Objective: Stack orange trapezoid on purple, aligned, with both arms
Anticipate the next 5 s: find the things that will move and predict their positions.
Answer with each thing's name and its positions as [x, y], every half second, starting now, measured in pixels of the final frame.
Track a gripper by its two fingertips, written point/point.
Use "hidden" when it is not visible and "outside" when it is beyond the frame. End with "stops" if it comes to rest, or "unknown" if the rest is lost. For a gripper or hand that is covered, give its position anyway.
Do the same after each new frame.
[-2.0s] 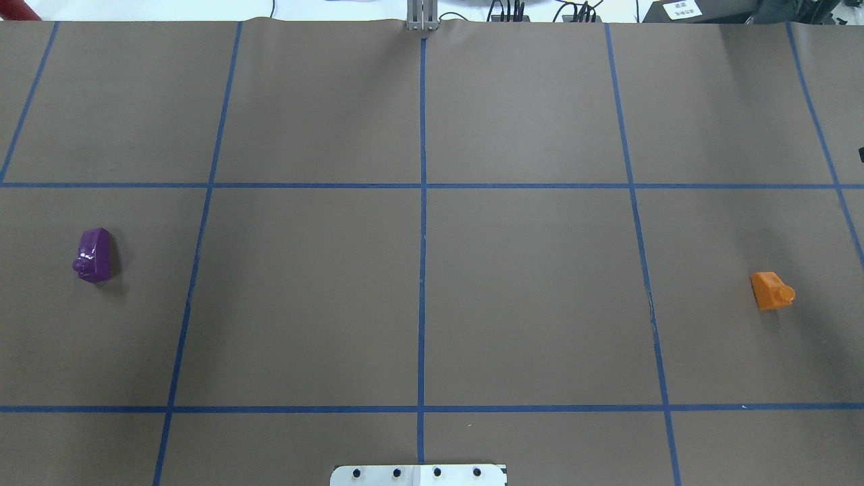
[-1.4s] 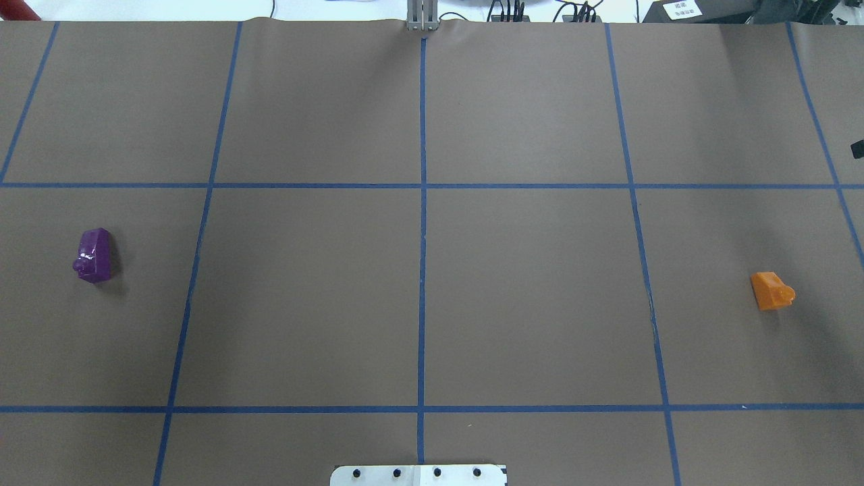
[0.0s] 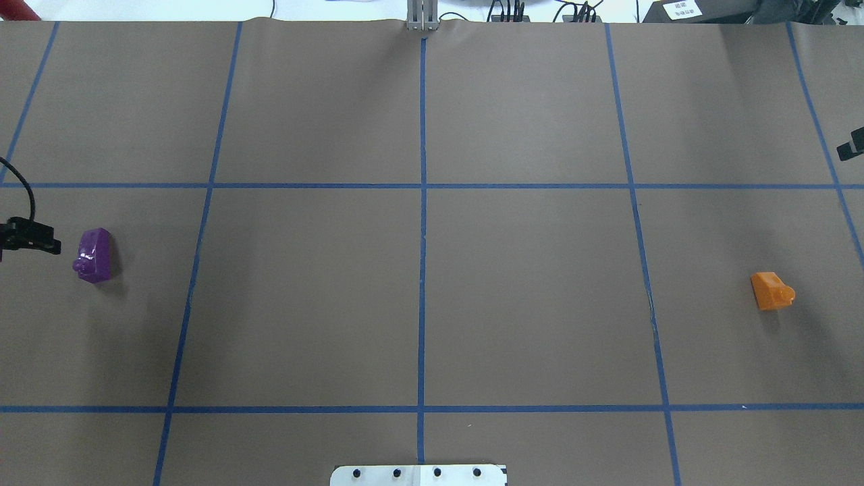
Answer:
purple trapezoid block: [93, 255] [93, 255] [94, 255] [96, 255] [101, 253] [141, 241] [231, 232] [338, 232] [393, 242] [415, 254] [424, 259]
robot's left gripper: outside/[51, 246] [49, 269]/[101, 262] [70, 263]/[113, 257] [80, 262]/[109, 259] [86, 261]/[108, 259] [115, 246]/[133, 244] [215, 232]/[234, 232] [331, 237]/[351, 239] [387, 244]/[406, 247] [411, 260]/[430, 263] [414, 261]/[433, 264]

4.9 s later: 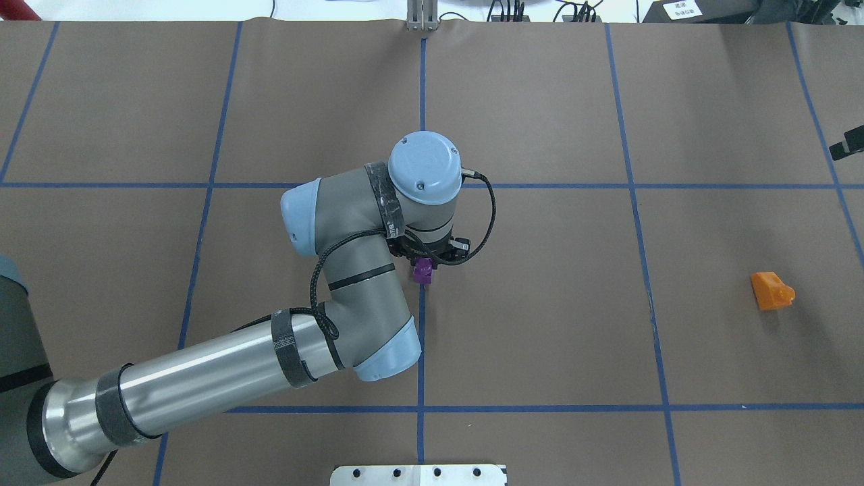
orange trapezoid block: [772, 290] [772, 290] [772, 290] [772, 290] [772, 290] [772, 290] [769, 289] [759, 283] [695, 259] [590, 220] [457, 230]
robot's left gripper: [415, 261]/[433, 264] [405, 259]/[436, 264] [345, 214]/[398, 224] [168, 181]/[218, 197] [81, 184]/[131, 202] [71, 189]/[122, 207] [71, 189]/[122, 207] [71, 190]/[122, 207] [69, 191]/[120, 208] [65, 193]/[116, 211] [28, 185]/[79, 203]
robot's right gripper: [832, 154]/outside [829, 156]/outside [799, 169]/[849, 164] [762, 202]/[811, 199] [759, 248]/[806, 244] [753, 274]/[799, 270] [753, 290]/[793, 285] [757, 292]/[774, 289] [698, 253]/[716, 251] [586, 212]/[605, 211] [434, 225]/[454, 227]

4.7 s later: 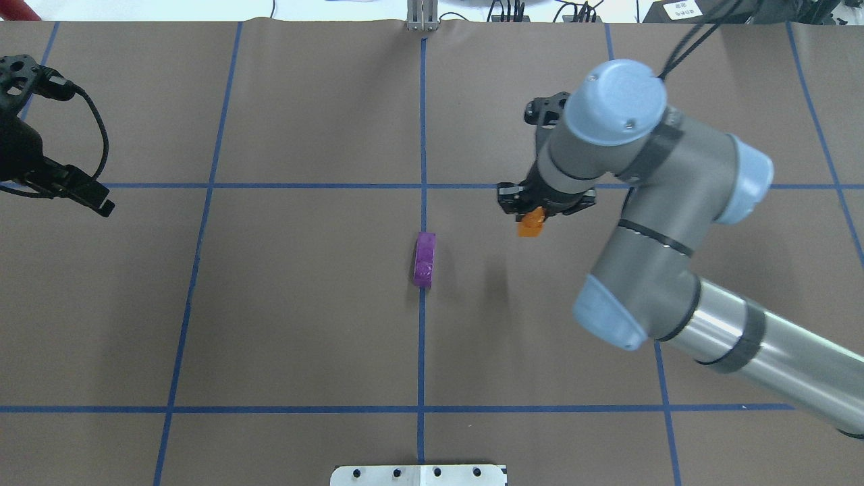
orange trapezoid block: [532, 219] [419, 238] [417, 251] [417, 252] [417, 254] [424, 252] stops
robot's left gripper: [57, 192]/[107, 210] [15, 182]/[65, 201] stops
robot's right gripper: [518, 216]/[538, 216] [404, 238]/[424, 240] [406, 251]/[425, 252] [406, 249]/[426, 250] [406, 252]/[425, 254] [414, 251]/[434, 253] stops

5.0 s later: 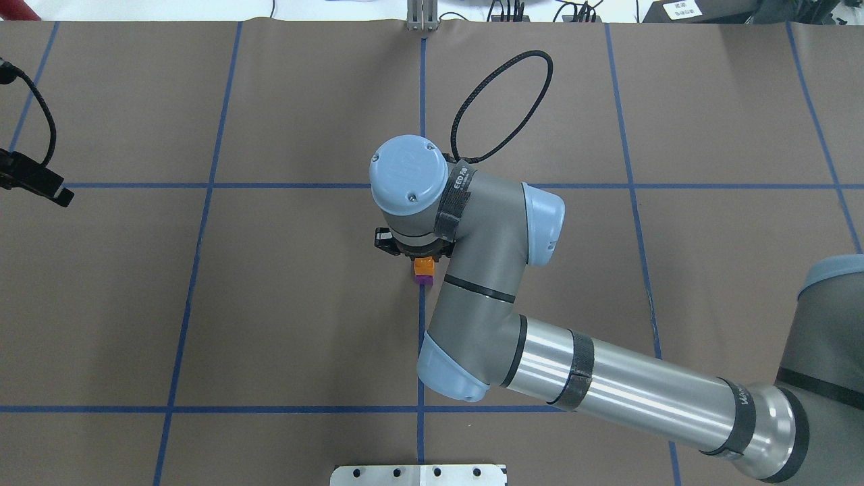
robot's left gripper: [15, 183]/[67, 200] [15, 183]/[67, 200] [15, 183]/[67, 200] [16, 182]/[68, 199] [10, 183]/[62, 200] outside outside outside outside outside outside
robot's right gripper: [414, 256]/[433, 257] [417, 260]/[436, 261] [417, 262]/[436, 262] [402, 261]/[448, 260] [414, 212]/[468, 214] [556, 142]/[611, 140] [722, 124]/[775, 112] outside outside stops

